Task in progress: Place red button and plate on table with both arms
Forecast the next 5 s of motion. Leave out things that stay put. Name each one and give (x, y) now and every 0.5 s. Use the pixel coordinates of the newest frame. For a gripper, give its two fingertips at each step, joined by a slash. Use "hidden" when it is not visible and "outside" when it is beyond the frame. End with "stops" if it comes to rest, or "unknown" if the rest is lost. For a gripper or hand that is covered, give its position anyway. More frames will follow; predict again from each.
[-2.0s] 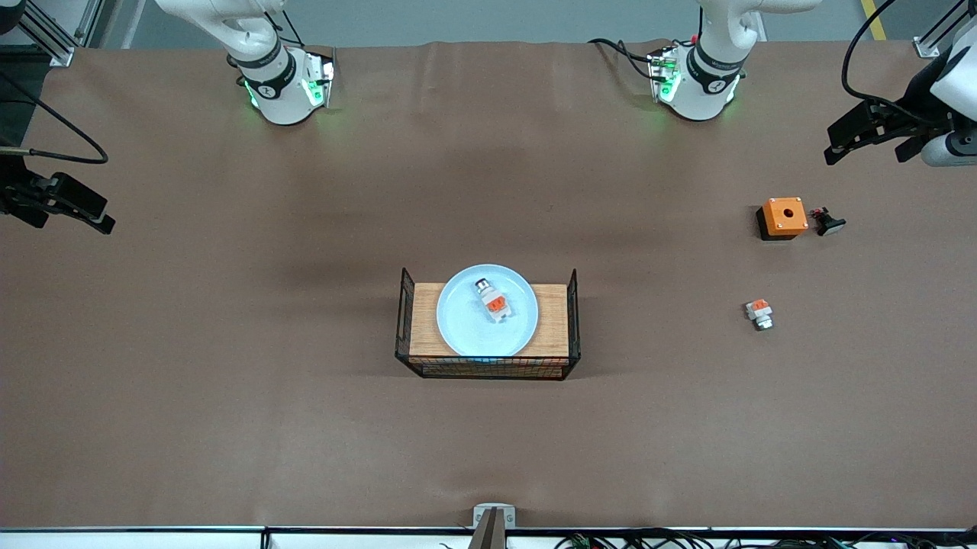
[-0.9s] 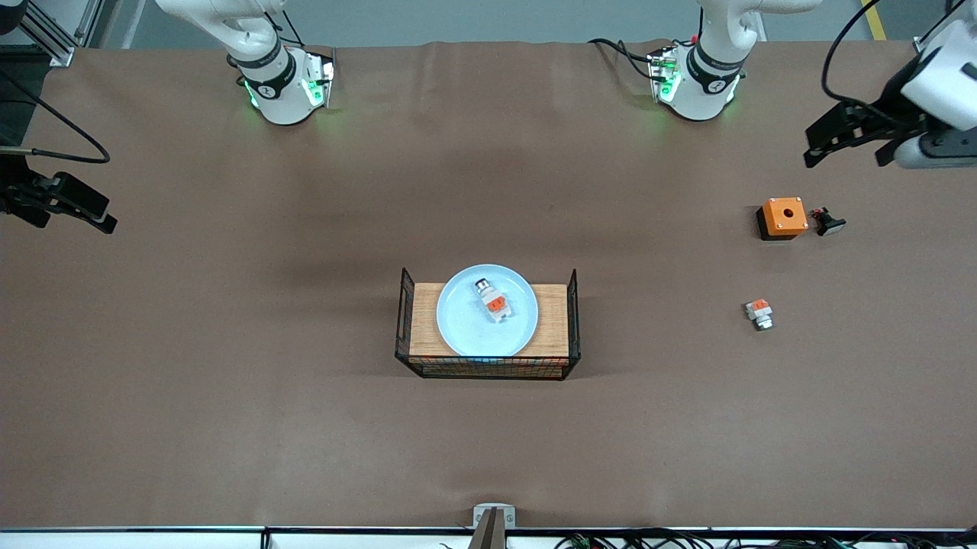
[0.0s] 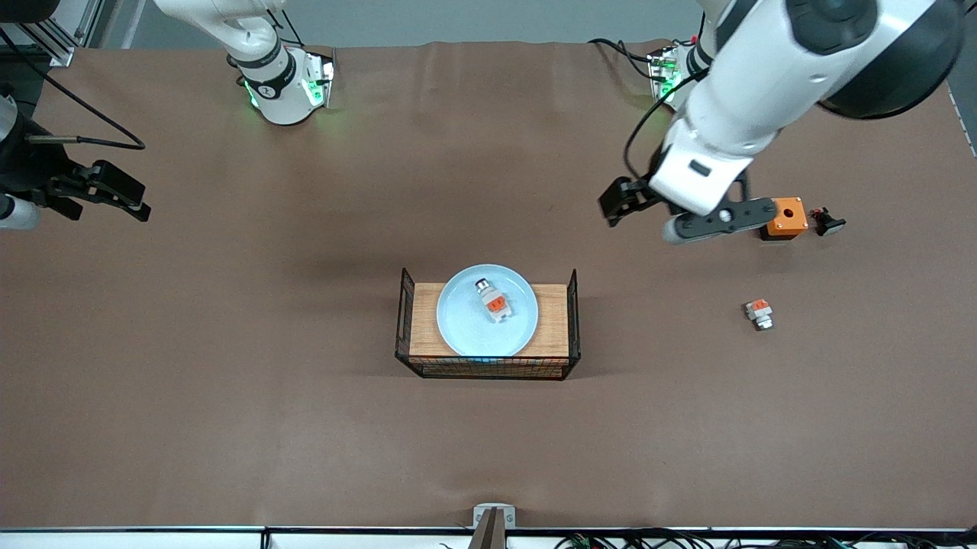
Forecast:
red and white push button: (493, 300) (493, 300) (493, 300) (493, 300) (493, 301) (494, 301) (519, 303) (635, 309) (729, 314) (764, 321) (800, 327)
robot's left gripper: (615, 219)/(671, 208) (524, 247)/(573, 232) (492, 282)/(536, 263) (482, 303)/(521, 284) (477, 309)/(513, 292) (479, 308)/(504, 297) (490, 307)/(509, 299) (590, 309)/(610, 297) (734, 320)/(756, 309) (811, 325)/(834, 317) (809, 334)/(827, 329)
robot's right gripper: (82, 215)/(145, 216) (129, 198)/(189, 204) (183, 180)/(241, 193) (217, 173)/(275, 187) (221, 176)/(277, 190) (270, 172)/(323, 191) (332, 191)/(378, 217) (387, 217)/(425, 248) (427, 231)/(458, 264) (435, 252)/(459, 289) (446, 271)/(464, 301)

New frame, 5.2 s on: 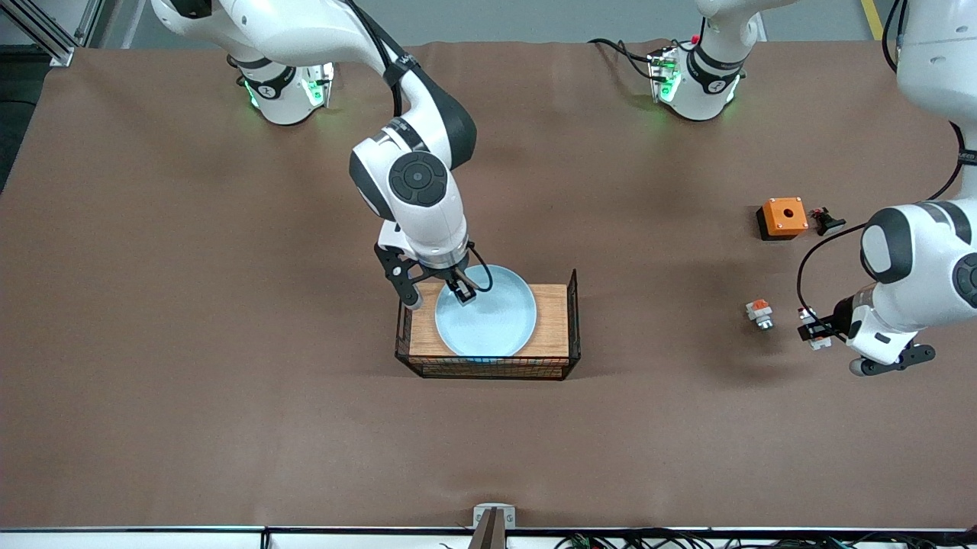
light blue plate: (487, 313) (492, 313) (497, 314) (502, 314) (499, 311) (413, 278) (327, 245) (239, 265) (193, 303) (213, 316) (230, 321)
robot's left gripper: (804, 335)/(822, 330) (802, 338)/(819, 334) (794, 346)/(828, 338) (826, 334)/(874, 328) (856, 292)/(912, 284) (907, 257)/(973, 246) (864, 230)/(929, 222) (852, 209)/(919, 202) (819, 189)/(888, 184) (824, 177)/(891, 171) (812, 175)/(877, 171)
robot's right gripper: (448, 274)/(464, 299) (454, 275)/(468, 296) (462, 282)/(468, 291) (472, 282)/(472, 283) (469, 273)/(470, 275) (447, 236)/(448, 238) (314, 189)/(315, 190) (144, 255)/(146, 256) (132, 307)/(134, 307) (164, 318)/(165, 318) (185, 320)/(187, 320)

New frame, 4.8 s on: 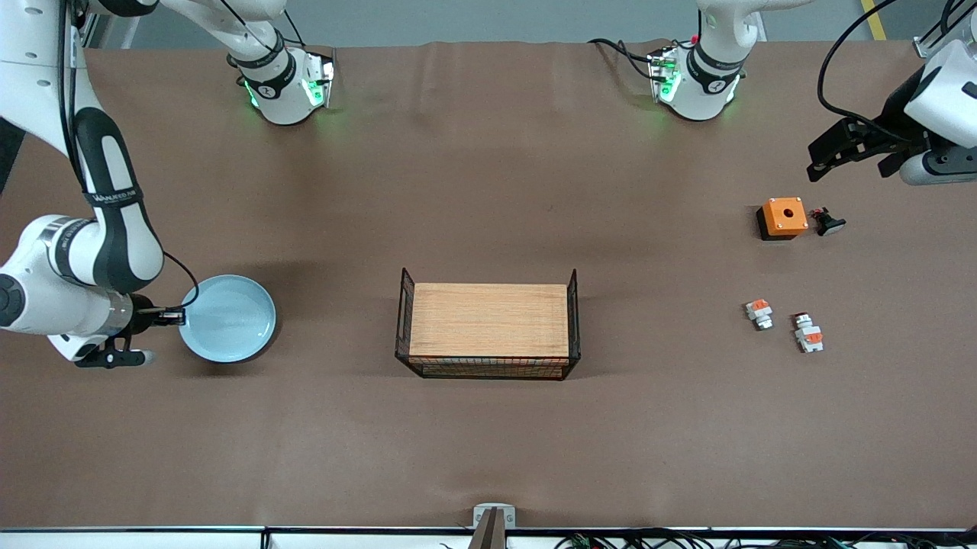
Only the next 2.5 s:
robot's left gripper: (814, 176)/(879, 172) (823, 177)/(889, 171) (829, 170)/(895, 164) (830, 165)/(897, 158) stops
robot's right gripper: (179, 320)/(180, 320) (188, 325)/(190, 325) (175, 328)/(196, 328) (134, 307)/(179, 307) (117, 246)/(171, 247) (53, 210)/(117, 210)

